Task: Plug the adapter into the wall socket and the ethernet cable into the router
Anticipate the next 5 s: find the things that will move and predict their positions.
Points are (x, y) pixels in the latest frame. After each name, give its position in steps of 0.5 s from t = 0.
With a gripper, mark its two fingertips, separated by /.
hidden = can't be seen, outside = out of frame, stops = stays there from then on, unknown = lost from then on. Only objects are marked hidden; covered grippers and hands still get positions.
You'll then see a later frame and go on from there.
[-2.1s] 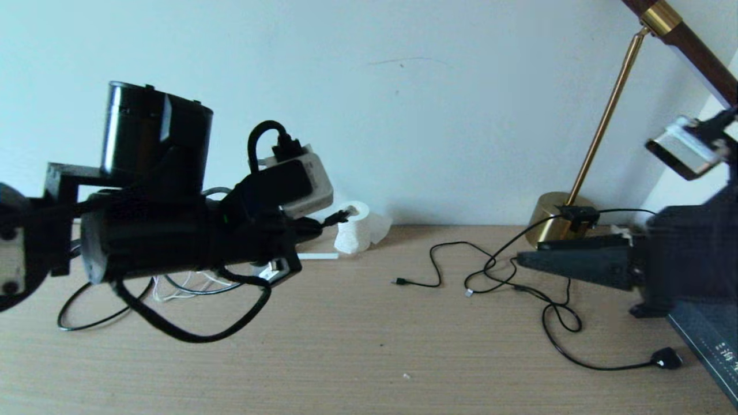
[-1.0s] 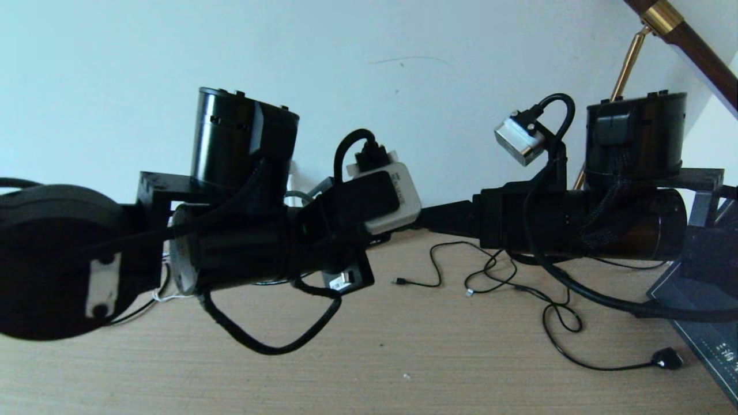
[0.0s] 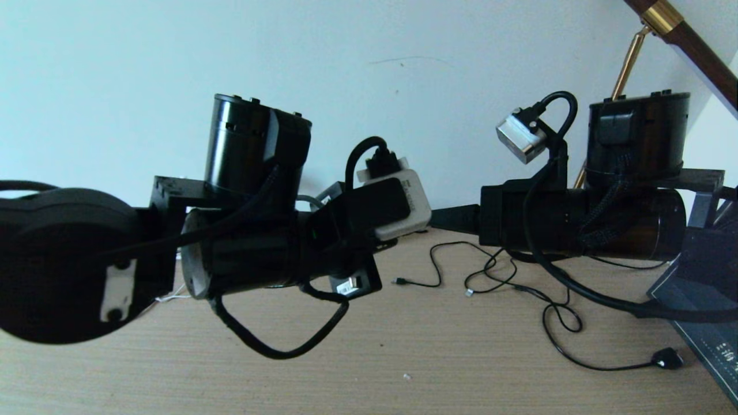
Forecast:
black ethernet cable: (242, 259) (242, 250) (242, 242) (242, 240) (242, 240) (242, 240) (242, 240) (242, 239) (242, 237) (223, 275) (212, 282)
robot's left gripper: (391, 229)/(392, 232) (383, 210)/(396, 243) (387, 161)/(410, 226) (378, 142)/(397, 225) (378, 122)/(400, 213) (386, 118)/(408, 210) (396, 164)/(401, 186) (399, 175)/(401, 182) (398, 175)/(400, 183) (370, 244)/(373, 251) (342, 273)/(347, 278)
robot's right gripper: (419, 214)/(422, 215) (419, 220)/(423, 221) (418, 178)/(421, 185) (425, 169)/(426, 178) (426, 168)/(428, 178) (417, 177)/(418, 186) (413, 179)/(415, 188) (414, 174)/(418, 193) (409, 150)/(422, 216) (424, 152)/(445, 218) (489, 197)/(535, 231)

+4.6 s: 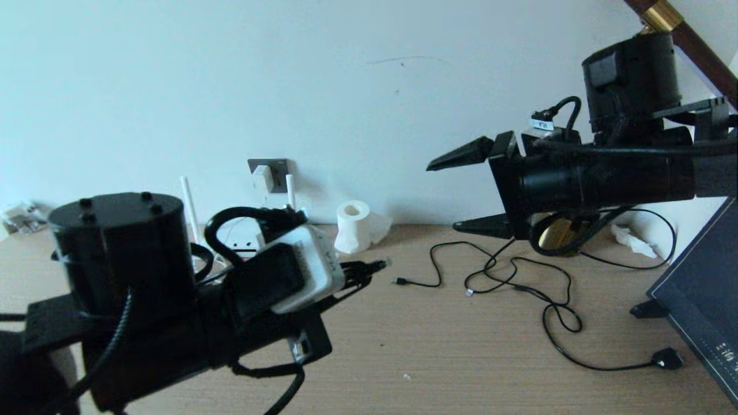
black ethernet cable: (219, 282) (210, 282) (212, 261) (222, 240) (226, 240) (227, 240) (229, 239) (234, 237) (238, 236) (242, 235) (248, 234)
robot's left gripper: (360, 260)/(364, 267) (342, 273)/(347, 278) (340, 204)/(343, 211) (359, 176)/(362, 184) (366, 177)/(368, 184) (368, 177)/(370, 184) (368, 181)/(370, 188) (359, 157)/(377, 209) (358, 146)/(385, 229) (369, 129)/(400, 227) (374, 132)/(407, 238)
robot's right gripper: (432, 162)/(458, 222) (498, 198)/(546, 229) (440, 150)/(472, 224) (383, 133)/(412, 222) (369, 138)/(399, 230) (380, 174)/(389, 203) (383, 185)/(386, 193) (389, 182)/(392, 189) (398, 172)/(400, 180) (398, 173)/(400, 182) (416, 166)/(418, 175)

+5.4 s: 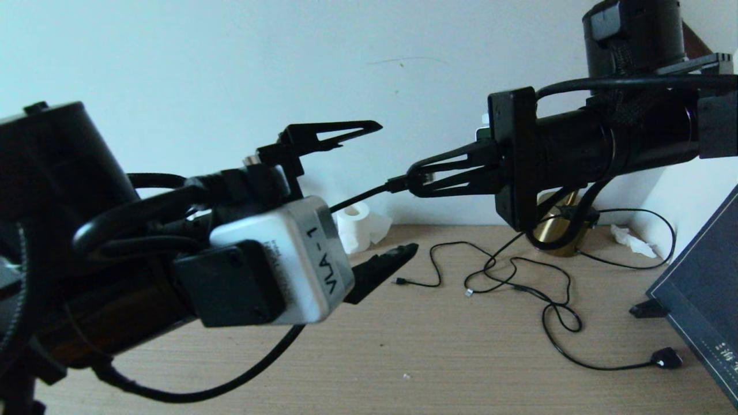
robot's left gripper: (375, 123)/(410, 237) (379, 120)/(416, 236) (380, 125)/(416, 239) (380, 132)/(416, 243) (385, 152)/(410, 228) (398, 190)/(399, 194) (398, 187)/(399, 191) (387, 162)/(403, 211) (377, 143)/(408, 228) (382, 155)/(405, 220) (395, 186)/(397, 190)

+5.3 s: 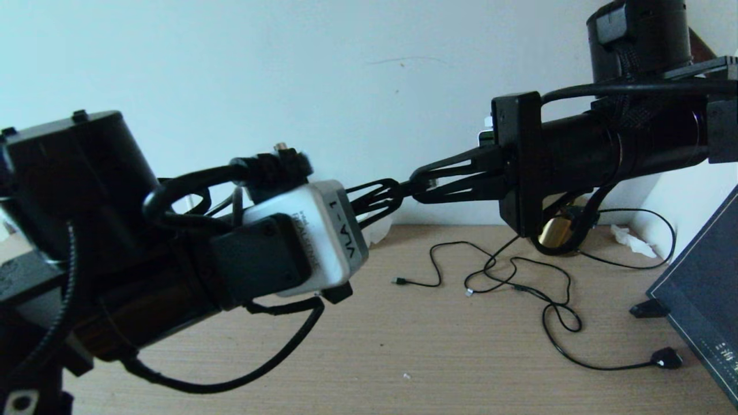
black ethernet cable: (247, 234) (234, 267) (202, 294) (159, 316) (142, 334) (143, 336) (146, 333) (149, 329) (149, 319) stops
robot's left gripper: (396, 186)/(398, 190) (372, 223)/(373, 227) (310, 249)/(313, 252) (243, 247)/(245, 247) (205, 300)/(208, 300) (220, 300)/(222, 300) (227, 307)/(229, 307) (237, 298)/(239, 298) (242, 280)/(244, 280) stops
robot's right gripper: (413, 176)/(415, 185) (420, 151)/(433, 212) (524, 201)/(562, 235) (734, 303)/outside outside outside outside outside stops

